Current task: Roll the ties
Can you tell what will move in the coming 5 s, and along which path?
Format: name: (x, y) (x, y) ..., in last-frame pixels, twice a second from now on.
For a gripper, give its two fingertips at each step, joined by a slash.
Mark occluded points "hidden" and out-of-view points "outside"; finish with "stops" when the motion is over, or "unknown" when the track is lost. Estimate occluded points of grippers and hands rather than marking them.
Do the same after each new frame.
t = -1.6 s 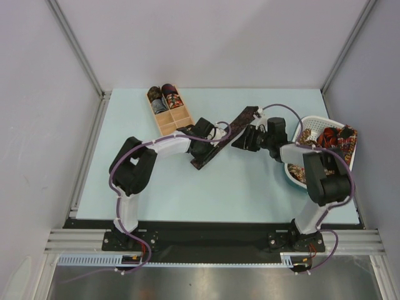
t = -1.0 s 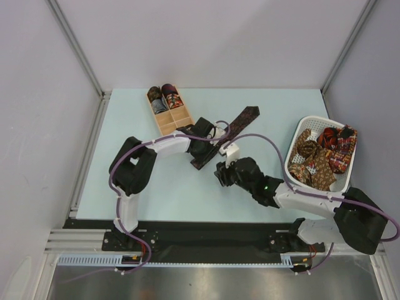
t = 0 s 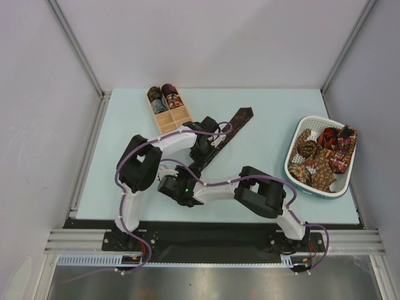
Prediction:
robot's left gripper: (199, 164)/(204, 168) (198, 167)/(203, 171) (198, 168)/(203, 172) (196, 163)/(208, 171) (171, 130)/(190, 131) (148, 139)/(163, 130) (161, 145)/(177, 141) (178, 147)/(196, 152) (195, 150)/(210, 162) (195, 158)/(209, 170) (197, 161)/(204, 167)
robot's right gripper: (192, 177)/(196, 169) (194, 174)/(196, 164) (197, 169)/(198, 166) (197, 170)/(198, 166) (196, 170)/(198, 166) (197, 169)/(199, 166) (196, 165)/(198, 163) (197, 164)/(199, 164) stops

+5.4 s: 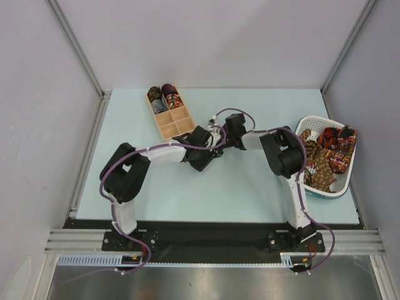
robot's right gripper: (198, 159)/(201, 160) (199, 160)/(201, 161) (199, 161)/(200, 162) (199, 161)/(200, 161) (199, 159)/(202, 159) (207, 156)/(212, 157) (228, 139)/(243, 139) (231, 142)/(253, 139) (220, 178)/(237, 168) (192, 199)/(200, 184) (186, 181)/(191, 168)

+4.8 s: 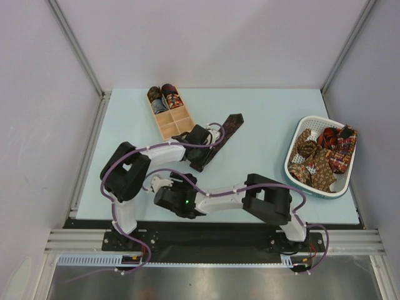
robot's left gripper: (198, 161)/(204, 165) (199, 161)/(205, 165) (198, 162)/(204, 165) (198, 163)/(204, 166) (196, 162)/(205, 167) (191, 140)/(209, 148) (148, 133)/(165, 126) (143, 146)/(157, 135) (160, 152)/(175, 146) (175, 157)/(193, 160) (188, 154)/(204, 162)
robot's right gripper: (184, 187)/(190, 174) (193, 176)/(197, 163) (195, 172)/(197, 160) (199, 168)/(200, 160) (200, 166)/(201, 162) (200, 166)/(202, 162) (198, 169)/(200, 164) (197, 168)/(200, 164) (193, 167)/(195, 164) (194, 163)/(196, 162) (197, 158)/(199, 158)

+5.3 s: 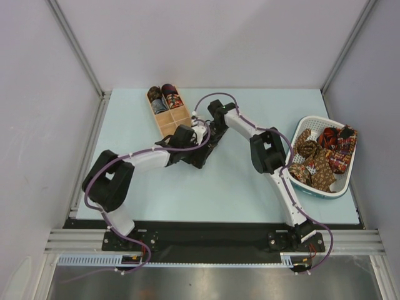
dark patterned tie: (211, 142) (211, 142) (211, 142) (211, 142) (211, 142) (211, 142) (211, 142) (211, 142) (211, 142) (215, 143) (225, 147)
robot's left gripper: (188, 154)/(204, 163) (189, 156)/(204, 165) (195, 156)/(202, 161) (196, 156)/(202, 161) (198, 156)/(204, 160) (198, 156)/(203, 160) (198, 156)/(203, 160) (198, 156)/(203, 160) (198, 156)/(203, 160) (200, 157)/(205, 161) (213, 160)/(217, 164)
robot's right gripper: (198, 157)/(200, 157) (198, 158)/(200, 157) (197, 157)/(201, 156) (202, 150)/(209, 149) (220, 131)/(235, 132) (228, 110)/(245, 117) (219, 119)/(236, 126) (217, 128)/(231, 132) (221, 129)/(224, 130) (226, 129)/(226, 129) (247, 138)/(247, 138)

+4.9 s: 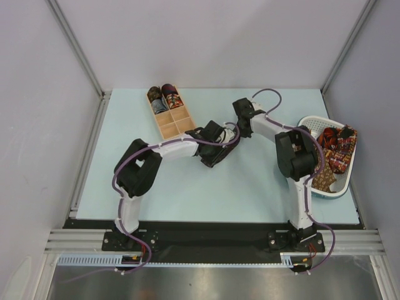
dark patterned tie: (224, 146) (227, 149) (230, 151) (230, 152) (229, 152) (227, 153) stops
robot's left gripper: (210, 158)/(214, 162) (216, 163)/(220, 167) (213, 164)/(218, 169) (213, 164)/(217, 169) (211, 165)/(215, 170) (208, 168)/(212, 173) (206, 169)/(210, 174) (206, 170)/(210, 174) (205, 170)/(210, 175) (205, 163)/(215, 175) (207, 159)/(219, 171)
robot's right gripper: (242, 135)/(242, 135) (251, 142)/(253, 143) (252, 140)/(263, 146) (247, 158)/(255, 161) (222, 183)/(234, 177) (196, 188)/(204, 178) (197, 180)/(201, 171) (204, 176)/(207, 166) stops

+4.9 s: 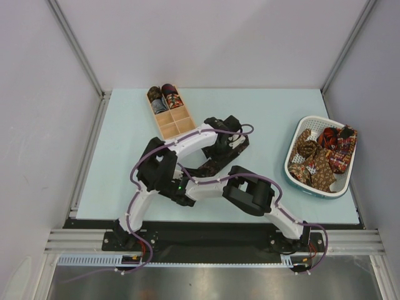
robot's left gripper: (208, 158)/(220, 170) (210, 163)/(216, 170) (211, 165)/(216, 170) (210, 165)/(218, 172) (206, 141)/(222, 151) (170, 130)/(190, 130) (160, 133)/(178, 128) (165, 137)/(182, 134) (178, 138)/(193, 139) (195, 139)/(211, 150) (208, 148)/(221, 162)
robot's right gripper: (206, 173)/(207, 169) (206, 174)/(208, 168) (206, 173)/(209, 165) (207, 172)/(209, 167) (207, 171)/(209, 166) (208, 169)/(212, 164) (212, 164)/(216, 162) (213, 162)/(216, 163) (215, 160)/(217, 161) stops

